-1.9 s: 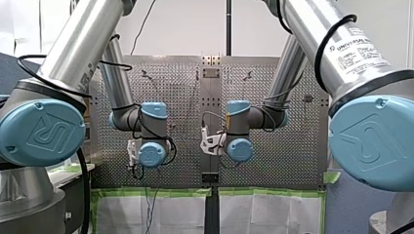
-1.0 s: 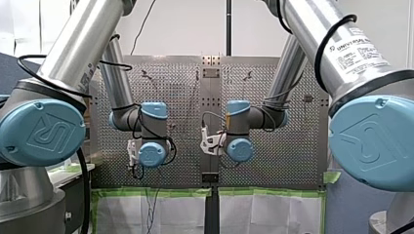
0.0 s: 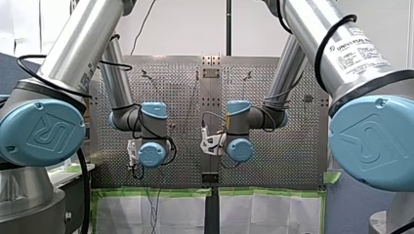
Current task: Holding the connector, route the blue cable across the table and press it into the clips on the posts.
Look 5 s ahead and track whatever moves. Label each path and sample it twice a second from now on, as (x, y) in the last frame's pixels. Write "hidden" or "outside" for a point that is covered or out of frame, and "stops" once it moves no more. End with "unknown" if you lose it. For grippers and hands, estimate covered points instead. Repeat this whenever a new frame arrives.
blue cable with connector: (160, 187) (159, 187) (159, 187) (158, 187) (159, 188) (159, 188) (160, 189) (159, 188) (157, 186) (155, 184) (150, 176)
robot's left gripper: (169, 141) (169, 141) (169, 141) (169, 141) (169, 141) (169, 143) (169, 144) (169, 144) (169, 144) (166, 138) (160, 127)
robot's right gripper: (221, 139) (221, 139) (221, 139) (221, 139) (221, 139) (221, 140) (222, 140) (219, 144) (219, 159) (214, 153) (199, 127)

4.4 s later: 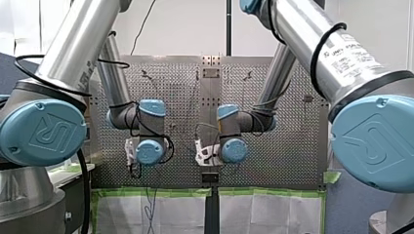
blue cable with connector: (157, 186) (151, 178) (145, 170) (140, 163) (138, 160) (135, 158) (133, 155) (133, 154) (132, 154) (131, 154) (129, 152)
robot's left gripper: (166, 140) (162, 129) (152, 120) (143, 101) (139, 84) (133, 68) (134, 74) (134, 72) (131, 73) (131, 77) (132, 79)
robot's right gripper: (216, 157) (202, 132) (192, 111) (191, 103) (186, 93) (182, 87) (181, 83) (179, 75) (178, 76) (177, 77) (178, 73)

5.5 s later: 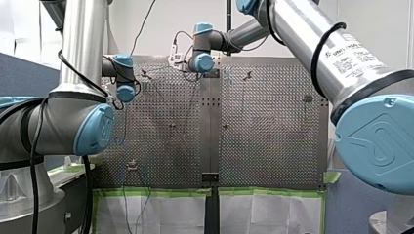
blue cable with connector: (129, 151) (131, 153) (133, 154) (137, 155) (137, 155) (138, 155) (139, 155) stops
robot's left gripper: (131, 76) (130, 79) (129, 84) (133, 83) (132, 85) (140, 76) (149, 73) (161, 70) (159, 74) stops
robot's right gripper: (181, 67) (181, 70) (179, 80) (180, 87) (182, 89) (182, 90) (183, 90) (185, 90) (187, 90) stops

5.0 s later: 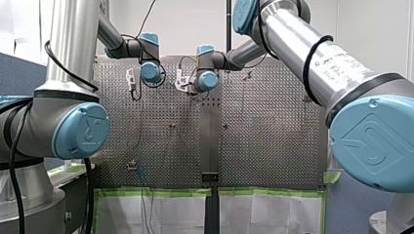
blue cable with connector: (141, 158) (140, 156) (138, 154) (141, 153) (149, 151) (150, 150) (151, 149) (151, 149) (153, 148) stops
robot's left gripper: (157, 75) (157, 76) (156, 85) (154, 103) (155, 124) (157, 125) (157, 128) (159, 126) (159, 121) (159, 124) (158, 128)
robot's right gripper: (188, 91) (188, 92) (190, 103) (192, 118) (191, 122) (193, 125) (196, 126) (199, 123) (205, 121) stops

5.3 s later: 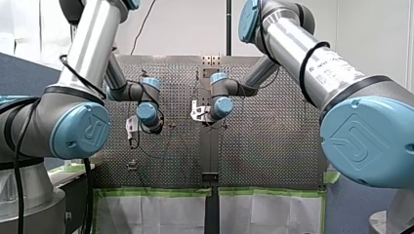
blue cable with connector: (157, 147) (158, 147) (158, 146) (158, 146) (158, 146) (158, 146) (158, 146) (158, 146) (158, 142) (158, 137) (160, 133)
robot's left gripper: (159, 127) (162, 120) (173, 120) (181, 118) (184, 120) (187, 122) (186, 132) (186, 132) (184, 119) (192, 104) (188, 101)
robot's right gripper: (204, 122) (204, 124) (205, 118) (207, 121) (208, 121) (208, 121) (209, 121) (209, 121) (210, 108) (211, 97) (213, 85)

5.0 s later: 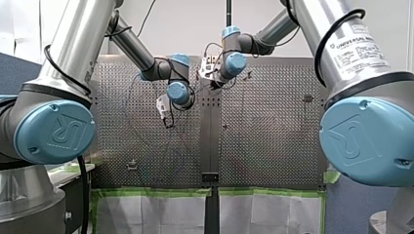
blue cable with connector: (160, 133) (163, 129) (164, 127) (164, 126) (165, 124) (166, 123) (167, 121) stops
robot's left gripper: (188, 101) (186, 91) (186, 83) (185, 80) (184, 79) (183, 77) (184, 84) (183, 84) (182, 84) (184, 80) (189, 71)
robot's right gripper: (213, 85) (215, 78) (215, 70) (215, 69) (217, 68) (220, 70) (227, 70) (229, 70) (230, 71) (231, 76) (232, 76)

